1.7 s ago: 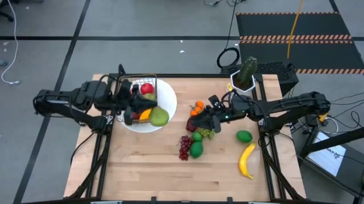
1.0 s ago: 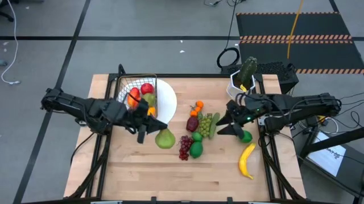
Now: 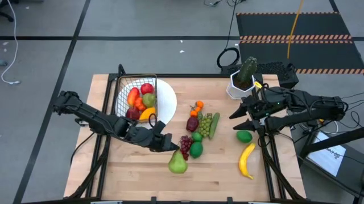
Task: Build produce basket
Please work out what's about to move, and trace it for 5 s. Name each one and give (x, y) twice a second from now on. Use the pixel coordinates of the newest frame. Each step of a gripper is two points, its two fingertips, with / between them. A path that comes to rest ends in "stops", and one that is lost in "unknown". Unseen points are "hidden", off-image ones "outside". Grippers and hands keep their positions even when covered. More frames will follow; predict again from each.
green pear: (178, 163) (180, 158) (182, 154) (183, 150) (184, 146) (184, 142) (178, 133) (160, 104) (137, 92) (128, 85) (129, 86)
robot's left gripper: (179, 149)/(180, 149) (180, 149)/(180, 149) (183, 146)/(184, 147) (188, 140)/(188, 140) (187, 139)/(187, 140) (186, 143)/(186, 144) (181, 126)/(181, 127) (165, 93)/(165, 93) (144, 84)/(144, 84) (134, 75)/(134, 76) (132, 75)/(134, 77)
robot's right gripper: (233, 128)/(230, 119) (230, 125)/(227, 116) (220, 118)/(221, 111) (213, 119)/(215, 116) (213, 120)/(216, 117) (212, 116)/(216, 112) (213, 115)/(216, 111) (218, 120)/(220, 113) (218, 119)/(220, 114) (216, 104)/(220, 102) (205, 105)/(208, 104)

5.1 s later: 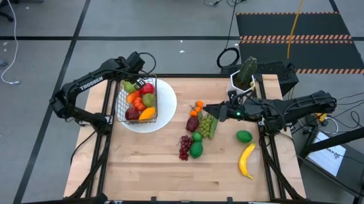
robot's left gripper: (133, 75)/(135, 77) (146, 89)/(149, 90) (162, 103)/(164, 105) (177, 121)/(180, 122) (192, 127)/(195, 128) (186, 124)/(195, 127) (183, 120)/(195, 125) stops
robot's right gripper: (203, 107)/(206, 106) (202, 112)/(207, 110) (206, 123)/(209, 118) (212, 127)/(212, 121) (221, 132)/(219, 125) (229, 133)/(226, 125) (227, 130)/(224, 122) (224, 126)/(222, 118) stops

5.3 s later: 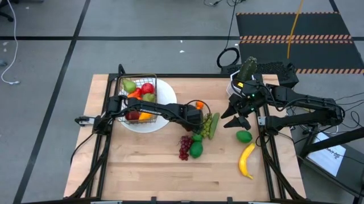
dark red apple: hidden (195, 114) (194, 102) (180, 85) (166, 75) (166, 75) (166, 74) (166, 74) (167, 72) (162, 78) (156, 85)
robot's left gripper: (187, 121)/(197, 127) (195, 115)/(204, 122) (193, 101)/(202, 110) (177, 79)/(184, 91) (167, 65)/(170, 84) (170, 64)/(169, 84) (170, 64)/(169, 84) (169, 64)/(171, 84) (167, 68)/(173, 81) (166, 73)/(173, 75) (153, 79)/(163, 85)
robot's right gripper: (224, 126)/(221, 119) (225, 127)/(223, 120) (226, 127)/(224, 120) (218, 115)/(218, 108) (213, 101)/(215, 98) (210, 102)/(213, 100) (208, 101)/(212, 100) stops

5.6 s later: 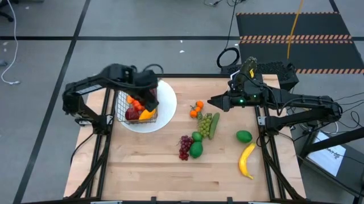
dark red apple: (150, 93) (144, 108) (146, 112) stops
yellow banana: (245, 161) (245, 161) (245, 161) (245, 161) (245, 161) (245, 161) (245, 161) (245, 161) (243, 162) (239, 163) (234, 165)
robot's left gripper: (145, 94)/(154, 103) (138, 103)/(146, 113) (143, 104)/(151, 113) (142, 108)/(152, 117) (156, 90)/(165, 98) (157, 93)/(166, 98) (158, 94)/(165, 99) (159, 96)/(165, 101) (160, 102)/(166, 108) (160, 107)/(166, 113) (161, 109)/(166, 116)
robot's right gripper: (208, 101)/(211, 99) (207, 102)/(210, 101) (195, 106)/(198, 104) (204, 114)/(208, 112) (223, 135)/(228, 130) (229, 137)/(238, 135) (232, 150)/(243, 150) (237, 164)/(249, 164) (237, 167)/(248, 165) (238, 167)/(245, 166) (232, 176)/(237, 175)

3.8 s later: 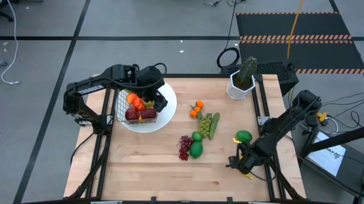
yellow banana: (245, 161) (240, 163) (236, 165) (230, 163) (219, 145) (210, 120) (211, 96) (217, 75) (217, 72) (217, 69) (217, 67)
robot's left gripper: (160, 100)/(166, 105) (160, 105)/(166, 111) (160, 109)/(166, 115) (163, 107)/(169, 114) (166, 98)/(173, 104) (166, 94)/(173, 98) (166, 95)/(173, 98) (165, 92)/(173, 95) (165, 92)/(173, 94) (170, 89)/(178, 90) (174, 85)/(181, 86)
robot's right gripper: (238, 167)/(249, 165) (238, 166)/(247, 165) (236, 171)/(240, 171) (226, 172)/(230, 172) (214, 151)/(217, 153) (205, 124)/(207, 125) (206, 99)/(207, 100) (213, 88)/(213, 87) (214, 90)/(214, 85) (214, 90)/(214, 84) (215, 84)/(215, 77)

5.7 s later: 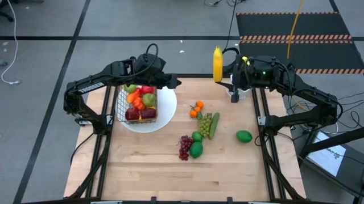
yellow banana: (218, 65) (221, 63) (222, 73) (212, 78) (190, 92) (187, 95) (188, 91) (186, 87) (176, 81) (160, 78) (138, 83)
robot's left gripper: (173, 83)/(181, 83) (174, 83)/(181, 83) (186, 75)/(191, 77) (191, 77)/(193, 80) (188, 79)/(191, 80) (185, 86)/(189, 86) (192, 86)/(195, 87) (192, 85)/(193, 85) (183, 76)/(183, 76) (166, 79)/(169, 79) (142, 78)/(147, 79)
robot's right gripper: (215, 82)/(216, 75) (216, 84)/(218, 79) (215, 85)/(217, 84) (208, 90)/(209, 89) (183, 107)/(184, 104) (181, 110)/(182, 106) (181, 107)/(182, 103) (181, 107)/(183, 103) (195, 109)/(198, 103) (212, 97)/(217, 90) (214, 89)/(219, 79)

